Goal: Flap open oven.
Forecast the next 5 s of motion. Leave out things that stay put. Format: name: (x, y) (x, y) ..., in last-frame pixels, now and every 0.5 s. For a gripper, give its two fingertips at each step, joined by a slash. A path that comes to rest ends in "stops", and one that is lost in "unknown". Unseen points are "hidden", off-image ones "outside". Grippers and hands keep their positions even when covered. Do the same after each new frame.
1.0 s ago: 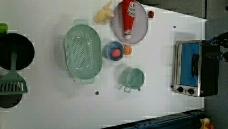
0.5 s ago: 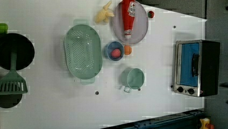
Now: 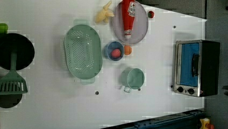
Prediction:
blue oven door with black handle: (189, 64) (189, 64) (189, 64) (189, 64) (189, 64) (189, 64) (186, 64) (183, 64) (176, 64) (170, 64) (170, 64)
black robot gripper: (224, 88)/(224, 93) (212, 77)/(212, 79) (211, 70)/(211, 72) (207, 65)/(207, 66) (196, 66)/(196, 68) (195, 66)/(195, 68) (188, 65)/(188, 67) (181, 64)/(181, 66) (170, 66)/(170, 68) (163, 66)/(163, 67) (164, 58)/(164, 60)

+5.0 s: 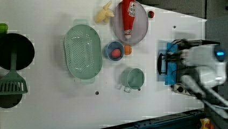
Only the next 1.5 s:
black robot gripper: (164, 57)/(164, 59) (200, 56)/(200, 59) (223, 61)/(224, 65) (218, 64)/(219, 67)

